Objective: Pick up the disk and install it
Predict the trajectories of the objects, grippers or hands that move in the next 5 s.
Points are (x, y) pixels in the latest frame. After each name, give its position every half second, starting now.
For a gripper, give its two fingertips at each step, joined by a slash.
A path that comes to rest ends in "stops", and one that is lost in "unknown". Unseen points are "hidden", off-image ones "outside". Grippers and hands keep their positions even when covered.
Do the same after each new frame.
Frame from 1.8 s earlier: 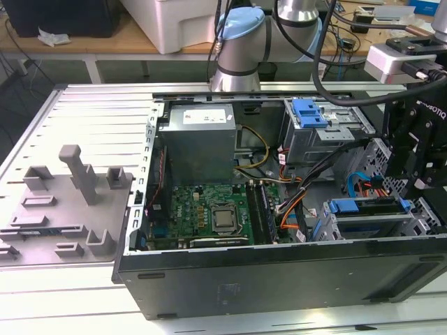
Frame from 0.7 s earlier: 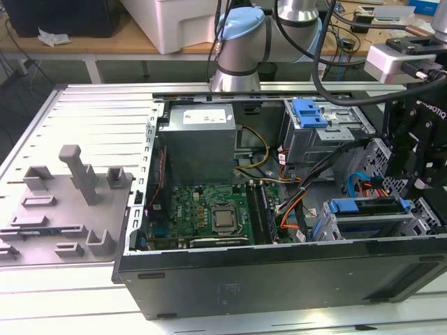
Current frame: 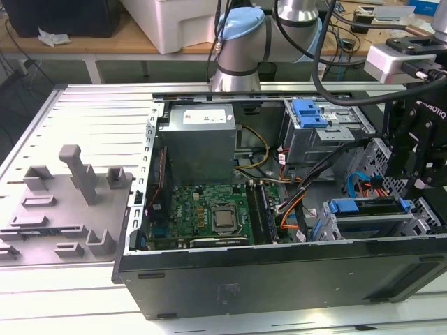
gripper: (393, 172)/(411, 192) (389, 166)/(406, 185) (388, 166)/(405, 184) (387, 166)/(403, 184) (384, 166)/(400, 184) (381, 167)/(398, 185) (378, 167)/(394, 185) (375, 166)/(392, 182) (375, 169)/(393, 185) (372, 172)/(390, 187) (377, 179)/(388, 188)

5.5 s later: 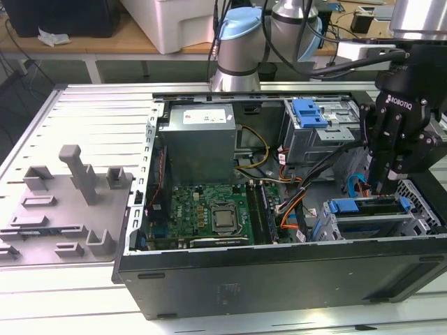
gripper: (376, 180)/(387, 189) (376, 180)/(387, 189) (379, 183)/(383, 187) (379, 184)/(382, 186) (379, 184)/(382, 186) (379, 183)/(382, 185) (377, 177)/(380, 180) (380, 178)/(382, 181) stops

